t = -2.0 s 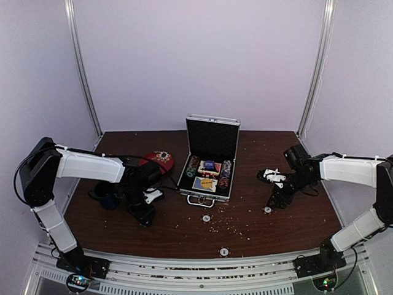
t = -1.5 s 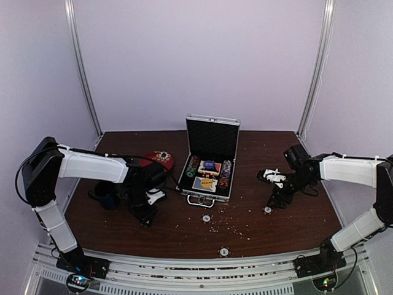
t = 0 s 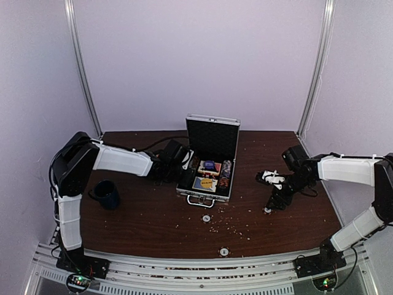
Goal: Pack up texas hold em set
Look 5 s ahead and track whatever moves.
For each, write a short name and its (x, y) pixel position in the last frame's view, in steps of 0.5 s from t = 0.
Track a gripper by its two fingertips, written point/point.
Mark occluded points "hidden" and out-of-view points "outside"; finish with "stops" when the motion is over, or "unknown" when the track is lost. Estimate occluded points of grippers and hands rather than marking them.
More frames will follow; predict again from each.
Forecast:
dark-rimmed poker chip: (267, 210) (267, 210) (267, 210) (267, 210) (267, 210) (267, 210) (267, 210) (267, 210) (268, 211) (264, 208) (236, 188)
robot's left gripper: (185, 174)/(192, 178) (185, 173)/(194, 177) (185, 173)/(195, 178) (179, 169)/(190, 174) (177, 163)/(188, 169) (189, 194)/(195, 205) (191, 172)/(199, 182) (180, 172)/(189, 181) (180, 171)/(189, 181) (180, 171)/(189, 180) (163, 150)/(174, 157)
robot's right gripper: (267, 207)/(272, 193) (267, 208)/(272, 194) (267, 208)/(272, 195) (266, 208)/(272, 195) (266, 209)/(272, 195) (266, 204)/(272, 190) (268, 213)/(272, 199) (264, 217)/(267, 205) (266, 216)/(269, 205) (264, 214)/(266, 206) (232, 188)/(234, 179)

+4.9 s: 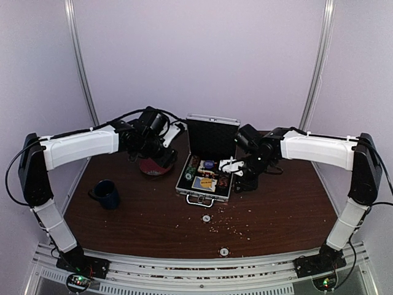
dark-rimmed poker chip: (238, 189) (222, 186) stops
robot's right gripper: (236, 191)/(237, 182) (224, 187)/(225, 178) (222, 187)/(224, 178) (222, 189)/(225, 177) (223, 190)/(225, 178) (221, 181)/(225, 169) (222, 183)/(226, 171) (220, 183)/(225, 170) (221, 189)/(226, 175) (224, 185)/(230, 173) (224, 182)/(228, 170)

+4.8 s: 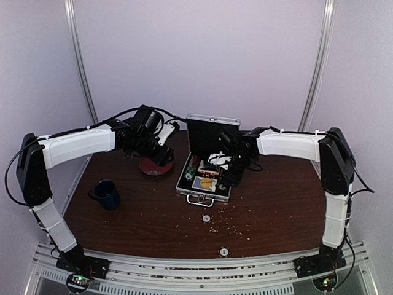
robot's right gripper: (225, 185)/(230, 173) (228, 226)/(226, 213) (229, 254)/(221, 240) (228, 258)/(219, 244) (227, 258)/(220, 247) (214, 234)/(211, 224) (210, 221)/(210, 212) stops

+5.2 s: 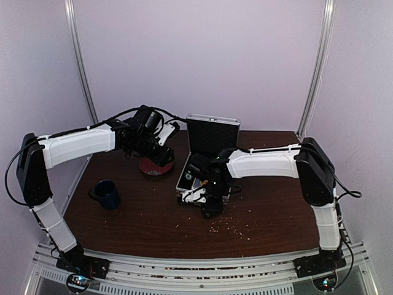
robot's left gripper: (163, 152)/(173, 159) (163, 152)/(173, 160) (163, 153)/(173, 160) (163, 153)/(173, 160) (163, 153)/(173, 160) (163, 153)/(173, 160) (163, 153)/(173, 160) (162, 152)/(172, 159) (159, 143)/(170, 149) (162, 106)/(174, 109) (176, 103)/(186, 104)
robot's right gripper: (208, 217)/(208, 208) (218, 193)/(220, 184) (220, 185)/(222, 177) (221, 185)/(224, 177) (221, 187)/(224, 177) (219, 190)/(223, 178) (222, 187)/(226, 174) (222, 185)/(226, 172) (257, 163)/(264, 154) (259, 164)/(268, 156) (259, 164)/(267, 156)

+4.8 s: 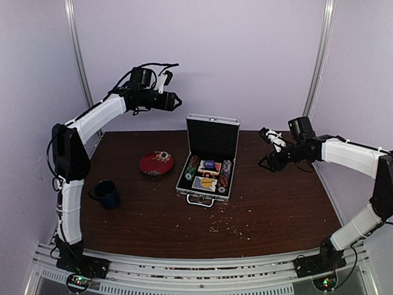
aluminum poker case: (208, 161) (208, 161) (208, 162) (206, 174) (206, 176) (206, 176) (206, 177) (209, 184) (212, 194) (212, 194) (216, 200)
robot's left gripper: (171, 102)/(182, 104) (181, 112)/(191, 112) (183, 117)/(191, 117) (167, 145)/(176, 147) (168, 162)/(178, 163) (182, 169)/(192, 171) (184, 170)/(192, 171) (193, 173)/(201, 176) (190, 170)/(200, 174) (183, 175)/(192, 177) (187, 193)/(195, 197)
robot's right gripper: (259, 164)/(267, 156) (259, 165)/(267, 156) (258, 167)/(266, 158) (258, 170)/(265, 162) (255, 173)/(262, 165) (237, 151)/(244, 147) (225, 160)/(231, 156) (237, 183)/(241, 179) (241, 191)/(245, 185) (244, 189)/(249, 183) (244, 181)/(249, 173)

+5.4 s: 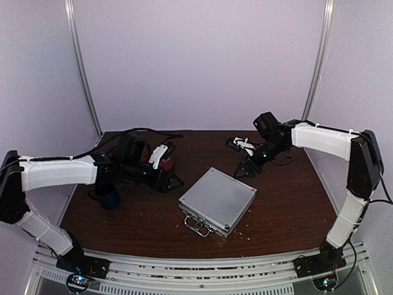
robot's left gripper: (173, 179)/(183, 185) (184, 212)/(194, 220) (191, 220)/(200, 227) (196, 221)/(206, 228) (197, 222)/(207, 229) (198, 226)/(207, 232) (197, 224)/(206, 231) (197, 222)/(206, 229) (198, 222)/(207, 229) (202, 220)/(210, 227) (199, 210)/(207, 219)
robot's right gripper: (234, 177)/(238, 169) (223, 198)/(225, 190) stops

